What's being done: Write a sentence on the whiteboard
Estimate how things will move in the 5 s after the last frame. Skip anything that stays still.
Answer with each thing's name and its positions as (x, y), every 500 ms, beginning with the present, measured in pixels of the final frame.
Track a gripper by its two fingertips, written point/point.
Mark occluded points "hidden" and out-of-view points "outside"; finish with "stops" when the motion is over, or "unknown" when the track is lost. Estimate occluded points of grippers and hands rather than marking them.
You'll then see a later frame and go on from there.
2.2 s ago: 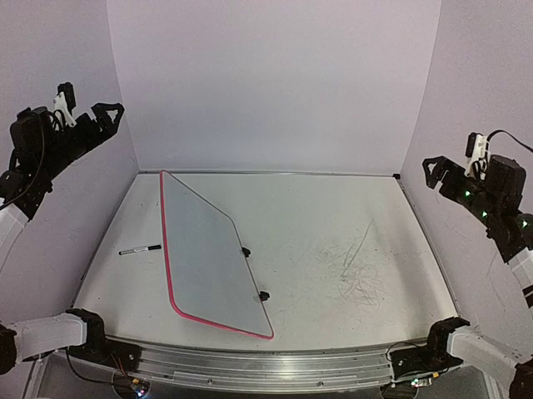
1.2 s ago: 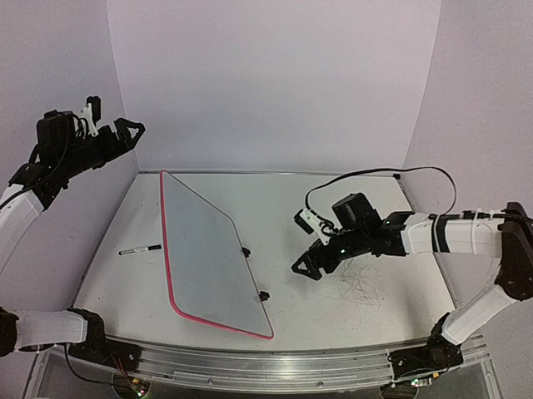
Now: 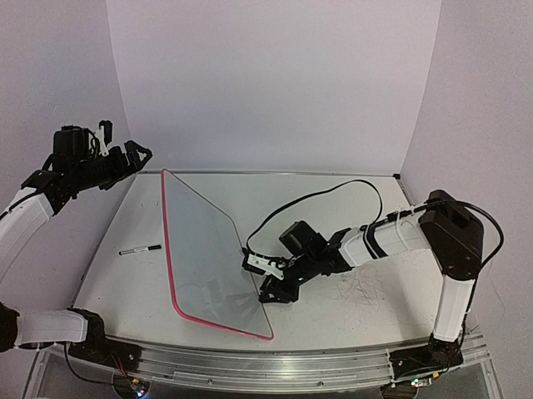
pink-framed whiteboard: (211, 259) (215, 258) (226, 258) (239, 260) (239, 261) (238, 262) (239, 262) (234, 259) (225, 254) (221, 252) (221, 252)
left gripper: (152, 155)/(149, 150) (153, 156)/(151, 152) (156, 158)/(154, 154) (151, 174)/(148, 170) (151, 230)/(153, 223) (188, 274)/(192, 266) (222, 269)/(223, 262) (229, 263)/(229, 256) (224, 254)/(224, 248) (221, 249)/(222, 243) (220, 245)/(221, 239)
right gripper: (260, 300)/(262, 290) (263, 297)/(265, 290) (274, 291)/(275, 287) (288, 286)/(289, 283) (287, 285)/(287, 280) (286, 283)/(286, 278) (283, 286)/(283, 280) (277, 290)/(277, 283) (270, 296)/(270, 286) (274, 282)/(272, 273) (276, 261)/(275, 255)

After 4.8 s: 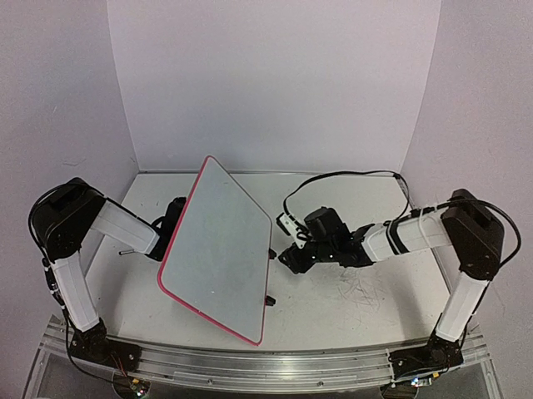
pink-framed whiteboard: (221, 252) (222, 251) (221, 252) (222, 252) (222, 253) (234, 249) (278, 231) (303, 224) (311, 226) (319, 228) (318, 230)
left gripper: (220, 247)/(221, 241) (221, 242)/(221, 237) (221, 242)/(222, 236) (221, 241)/(222, 236) (221, 240)/(222, 234) (222, 235)/(222, 229) (222, 230)/(221, 224) (220, 223)/(219, 219) (217, 217)/(215, 214) (211, 219)/(210, 215) (209, 216)/(207, 212)
right gripper: (281, 263)/(279, 257) (269, 259)/(269, 253) (271, 266)/(272, 256) (269, 264)/(271, 256) (274, 265)/(276, 258) (290, 269)/(292, 264) (322, 274)/(325, 271) (337, 277)/(341, 275) (339, 280)/(343, 278) (345, 284)/(350, 283) (342, 288)/(353, 285)

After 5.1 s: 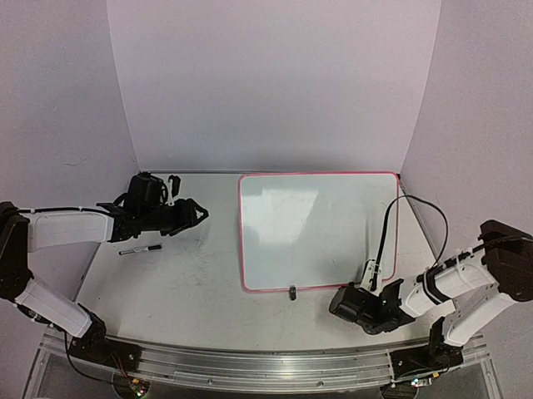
white marker pen: (139, 249) (139, 249) (139, 249) (139, 249) (139, 249) (139, 249) (139, 249) (138, 250) (140, 239) (169, 212) (210, 181)
black marker cap: (155, 247) (155, 247) (155, 247) (155, 247) (155, 247) (155, 247) (155, 247) (154, 249) (154, 243) (175, 227) (205, 208)
left gripper: (208, 215)/(207, 211) (196, 215)/(198, 208) (155, 240)/(177, 224) (121, 240)/(145, 207) (121, 244)/(139, 206) (140, 255)/(150, 235) (141, 257)/(148, 244) (142, 254)/(145, 247) (143, 243)/(145, 239) (170, 219)/(172, 215) (211, 191)/(211, 186)
right gripper: (341, 288)/(353, 285) (335, 278)/(343, 272) (334, 254)/(337, 250) (323, 256)/(327, 252) (327, 251)/(330, 247) (326, 254)/(328, 251) (319, 259)/(321, 255) (316, 262)/(318, 258) (316, 258)/(318, 254) (309, 230)/(311, 225) (299, 192)/(300, 186)

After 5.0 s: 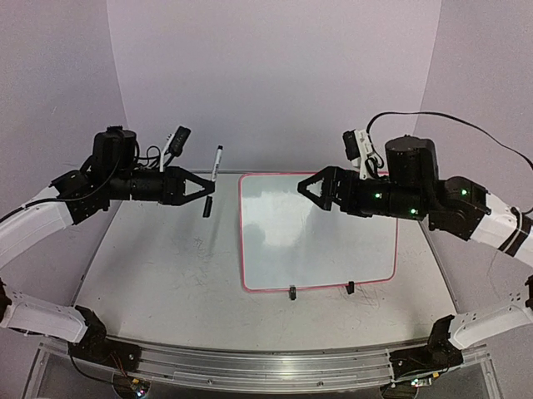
white marker pen: (213, 179) (253, 226) (266, 246) (277, 227) (281, 221) (282, 219) (283, 219) (279, 233) (279, 238) (278, 241) (295, 234)
black marker cap: (207, 207) (238, 253) (250, 268) (256, 249) (257, 242) (256, 241) (255, 239) (252, 250) (251, 255) (251, 258) (243, 258)
left gripper: (213, 189)/(213, 185) (250, 237)/(251, 232) (262, 256)/(264, 251) (259, 254)/(261, 249) (258, 251)/(261, 246) (258, 250)/(261, 245) (257, 248)/(259, 243) (252, 259)/(255, 254) (251, 264)/(254, 259) (251, 266)/(253, 261) (243, 267)/(246, 262)
right gripper: (298, 190)/(299, 184) (272, 213)/(272, 207) (272, 224)/(271, 218) (285, 210)/(284, 204) (289, 206)/(289, 200) (288, 207)/(287, 201) (278, 216)/(278, 209) (272, 238)/(271, 232) (273, 244)/(271, 239) (271, 247)/(270, 242) (289, 239)/(287, 234)

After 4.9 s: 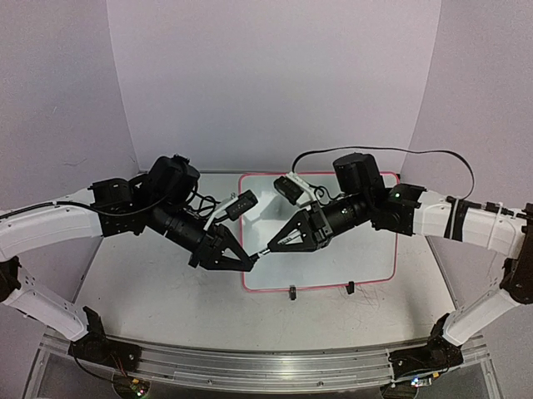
white marker pen: (278, 244) (342, 209) (369, 185) (378, 176) (383, 185) (382, 197) (374, 202) (330, 209) (283, 226) (280, 217) (281, 212)
black marker cap: (250, 260) (226, 254) hidden hidden hidden hidden (167, 263) stops
left gripper: (250, 268)/(252, 263) (226, 263)/(228, 258) (186, 255)/(186, 251) (171, 262)/(168, 260) (171, 266)/(162, 263) (183, 244)/(178, 240) (200, 215)/(200, 210) (221, 197)/(220, 193) (230, 199)/(229, 195) (235, 203)/(235, 198) (241, 204)/(241, 199)
right gripper: (270, 249)/(268, 244) (341, 210)/(341, 204) (366, 187)/(367, 182) (375, 178)/(376, 173) (380, 186)/(381, 181) (379, 198)/(380, 193) (371, 203)/(372, 198) (326, 211)/(327, 206) (278, 226)/(280, 221) (274, 216)/(276, 211) (274, 211)/(277, 206)

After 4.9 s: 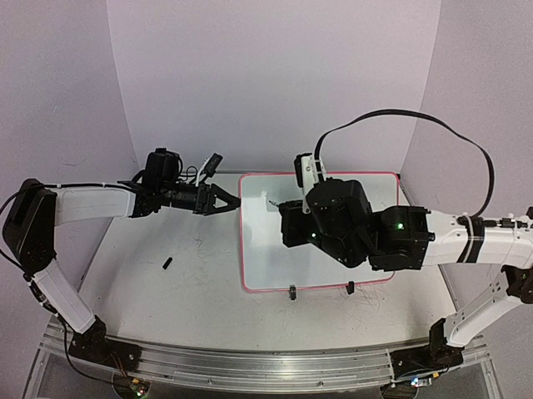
white marker pen: (284, 209) (268, 223) (260, 225) (257, 224) hidden hidden hidden hidden hidden hidden (266, 221)
right gripper: (278, 209)/(281, 204) (259, 221)/(262, 216) (249, 224)/(252, 219) (246, 223)/(251, 219) (246, 221)/(250, 217) (246, 220)/(250, 216) (246, 219)/(250, 215) (247, 219)/(251, 215) (248, 219)/(253, 215) (252, 219)/(256, 215) (257, 219)/(260, 215)

